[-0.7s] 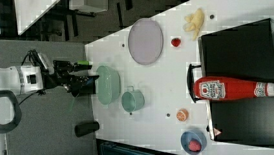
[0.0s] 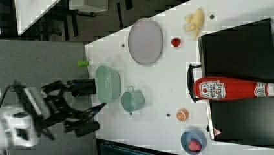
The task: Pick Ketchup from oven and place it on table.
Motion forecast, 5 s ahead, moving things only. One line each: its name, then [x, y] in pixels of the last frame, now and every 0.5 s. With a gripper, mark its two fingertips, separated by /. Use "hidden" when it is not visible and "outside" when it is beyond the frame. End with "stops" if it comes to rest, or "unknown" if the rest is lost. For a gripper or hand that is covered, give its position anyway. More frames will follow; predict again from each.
red plush ketchup bottle: [231, 89] [231, 86] [231, 84] [225, 80] [181, 71] [136, 62] [108, 60] [131, 72] [154, 75] [171, 77] [170, 77]
black robot gripper: [86, 82]/[106, 104] [128, 81]/[142, 102] [169, 81]/[178, 100] [200, 79]/[206, 97] [163, 72]/[170, 87] [126, 65]/[135, 77] [104, 64]/[112, 74] [125, 75]/[132, 85] [144, 76]/[151, 89] [152, 75]/[160, 90] [122, 68]/[132, 84]

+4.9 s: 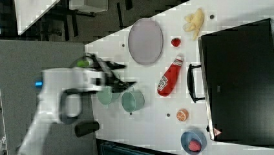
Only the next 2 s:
black robot gripper: [126, 66]/[137, 82] [108, 72]/[118, 90] [92, 78]/[101, 97] [92, 76]/[101, 96] [92, 74]/[101, 95]

